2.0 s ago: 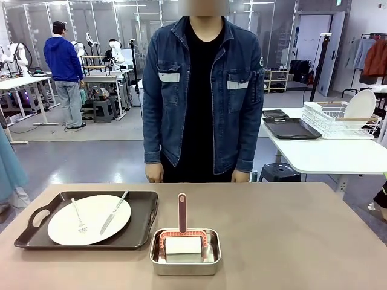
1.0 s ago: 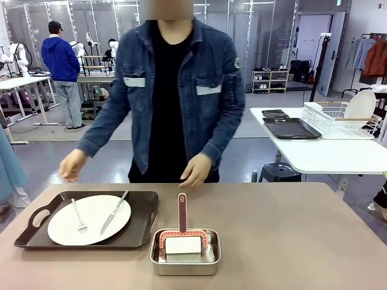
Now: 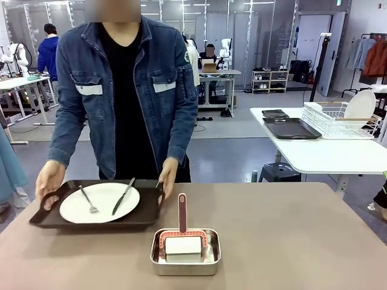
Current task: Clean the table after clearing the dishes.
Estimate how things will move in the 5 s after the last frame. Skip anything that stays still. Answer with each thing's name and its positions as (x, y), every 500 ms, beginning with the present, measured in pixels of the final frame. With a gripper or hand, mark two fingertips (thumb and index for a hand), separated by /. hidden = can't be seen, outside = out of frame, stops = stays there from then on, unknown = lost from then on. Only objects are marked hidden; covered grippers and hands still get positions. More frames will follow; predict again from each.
black serving tray: (99, 204) (178, 163) (228, 137) (260, 129) (288, 124) (291, 127) stops
white plate: (100, 202) (175, 163) (231, 136) (260, 127) (283, 121) (290, 125) stops
metal fork: (88, 200) (164, 164) (226, 138) (258, 128) (284, 123) (288, 126) (288, 127) (289, 124) (289, 115) (289, 105) (290, 96)
metal table knife: (123, 196) (185, 156) (232, 133) (260, 124) (283, 120) (287, 123) stops
dark gray cloth: (275, 114) (275, 114) (275, 114) (275, 114) (275, 114) (275, 114) (275, 114) (275, 112) (277, 105) (279, 98) (284, 95)
hand on the left: (41, 198)/(47, 205) (132, 156)/(132, 171) (220, 132)/(223, 147) (265, 126)/(265, 137) (298, 124)/(295, 130) (303, 127)/(301, 134) (298, 127)/(295, 132) (292, 124)/(289, 128) (294, 116)/(291, 121) (296, 108)/(293, 113) (293, 98)/(291, 104)
hand on the right: (160, 183)/(162, 199) (206, 147)/(213, 154) (231, 113)/(235, 123) outside outside outside outside (278, 107)/(280, 110) (277, 101)/(281, 103) (277, 95)/(282, 97) (280, 90)/(288, 93)
robot's left gripper: outside outside outside (31, 179)/(27, 194) (109, 163)/(99, 171) (168, 176)/(154, 177) (183, 180)/(169, 180) (183, 182)/(169, 181) (172, 192)/(165, 181) (187, 202)/(184, 191) (182, 209)/(182, 199)

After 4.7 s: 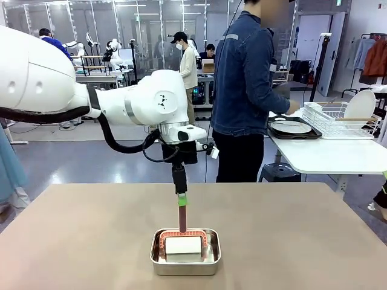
metal fork: (290, 101) (290, 92) (290, 90) (291, 89) (287, 88) (301, 95) (316, 102) (317, 106) (318, 109) stops
metal table knife: (288, 124) (288, 124) (288, 124) (288, 124) (288, 124) (288, 124) (288, 124) (288, 124) (288, 124) (289, 104) (289, 90)
pink lint roller: (183, 231) (183, 231) (183, 231) (183, 231) (183, 232) (185, 226) (177, 217) (150, 211) (124, 205) (113, 206) (111, 213)
dark gray cloth: (280, 95) (286, 95) (290, 93) (289, 93) (284, 93) (276, 95) (272, 98) hidden hidden (285, 93) (284, 92)
hand on the left: (296, 105)/(294, 111) (290, 94)/(289, 100) (289, 89)/(286, 95) (290, 87)/(288, 94) (287, 88)/(286, 94) (302, 91)/(300, 96) (314, 98)/(311, 102) (304, 107)/(300, 111) (294, 115)/(289, 119) (289, 103)/(286, 109) (288, 92)/(287, 98)
hand on the right: (277, 92)/(282, 94) (283, 89)/(291, 92) (286, 87)/(295, 90) (286, 86)/(295, 91) (285, 86)/(293, 89) outside outside outside outside (280, 88)/(289, 91) (279, 87)/(288, 90)
robot's left gripper: (183, 205)/(182, 194) (182, 211)/(183, 201) (182, 218)/(184, 208) (183, 222)/(184, 213) (182, 222)/(183, 215) (183, 221)/(183, 219) (178, 194)/(175, 193) (120, 179)/(114, 181) (105, 192)/(101, 195) (104, 192)/(99, 196) (116, 211)/(112, 214)

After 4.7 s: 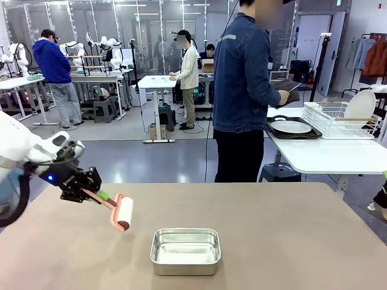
white plate: (291, 127) (291, 127) (291, 127) (291, 127) (291, 127) (291, 127) (291, 127) (291, 127) (290, 123) (291, 115) (292, 110)
metal table knife: (290, 91) (289, 90) (289, 89) (288, 89) (291, 91) (302, 95) (313, 107) (315, 110) stops
pink lint roller: (114, 208) (109, 216) (105, 224) (87, 227) (59, 228) (37, 229) (8, 231) (6, 214) (7, 217) (8, 220) (38, 207)
dark gray cloth: (285, 93) (283, 91) (281, 89) (282, 90) (280, 93) (273, 94) (269, 101) hidden (275, 103) (282, 99) (288, 97)
hand on the left: (288, 93)/(287, 99) (288, 92)/(287, 98) (288, 91)/(287, 97) (287, 90)/(286, 97) (290, 92)/(289, 98) (307, 91)/(304, 97) (316, 100)/(313, 105) (308, 121)/(305, 128) (302, 123)/(298, 129) (299, 114)/(293, 119) (296, 108)/(290, 113)
hand on the right: (280, 88)/(289, 91) (279, 86)/(288, 89) (278, 85)/(286, 88) (279, 86)/(286, 89) (281, 88)/(288, 91) outside outside outside (279, 97)/(285, 100) (278, 92)/(283, 97) (279, 90)/(284, 96)
robot's left gripper: (106, 196)/(101, 200) (121, 214)/(118, 217) (107, 218)/(104, 221) (79, 219)/(77, 223) (44, 221)/(40, 224) (25, 221)/(20, 224) (1, 220)/outside outside outside stops

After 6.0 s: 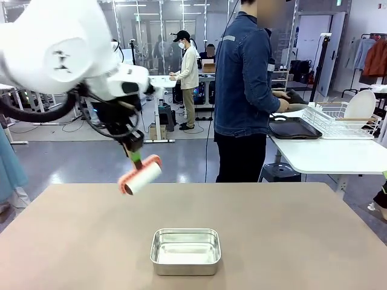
white plate: (290, 108) (292, 104) (294, 101) (302, 99) (333, 103) (352, 106) (353, 108) stops
metal table knife: (315, 111) (315, 111) (315, 111) (316, 111) (318, 109) (320, 108) stops
pink lint roller: (138, 168) (151, 182) (164, 195) (176, 209) (183, 225) (186, 232) (184, 229) stops
dark gray cloth: (293, 99) (288, 103) (283, 106) (278, 108) (273, 106) (270, 104) (270, 104) (273, 105) (277, 109) (275, 114) (275, 114)
hand on the left: (289, 105)/(284, 111) (294, 101)/(289, 107) (299, 96)/(294, 103) (309, 93)/(305, 99) (338, 91)/(338, 97) (355, 91)/(358, 97) (354, 92)/(357, 98) (310, 115)/(308, 122) (244, 150)/(242, 154) (246, 149)/(248, 153) (245, 151)/(249, 154)
hand on the right: (284, 94)/(290, 98) (281, 98)/(288, 101) (278, 102)/(286, 104) (276, 105)/(284, 107) outside outside outside (269, 95)/(275, 97) (271, 99)/(278, 103) (268, 111)/(274, 111) outside
robot's left gripper: (135, 158)/(131, 155) (164, 186)/(162, 181) (168, 189)/(166, 184) (176, 202)/(175, 197) (182, 226)/(182, 220) (186, 223)/(187, 218) (183, 216)/(184, 212) (183, 222)/(184, 218) (182, 221)/(185, 210) (184, 217)/(188, 205) (178, 216)/(182, 200)

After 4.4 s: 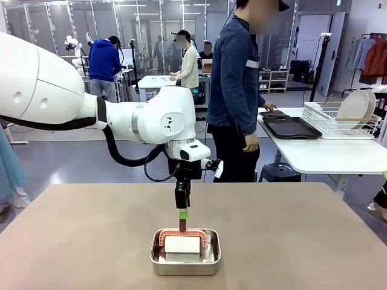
hand on the left: (246, 149)/(248, 152) (247, 152)/(250, 154) (240, 151)/(244, 153) (200, 155)/(201, 158) (160, 160)/(158, 164) (157, 162)/(155, 167) (158, 170)/(156, 176) (153, 175)/(151, 181) (149, 177)/(147, 183) stops
hand on the right: (268, 111)/(274, 111) outside outside outside (226, 152)/(229, 156) (218, 161)/(221, 165) (225, 171)/(228, 176) (225, 177)/(229, 181) (218, 178)/(221, 183) stops
robot's left gripper: (183, 218)/(187, 204) (177, 216)/(182, 200) (180, 216)/(184, 201) (180, 216)/(184, 201) (169, 185)/(170, 174) (122, 172)/(128, 173) (53, 181)/(75, 193) outside/(1, 216) outside outside outside

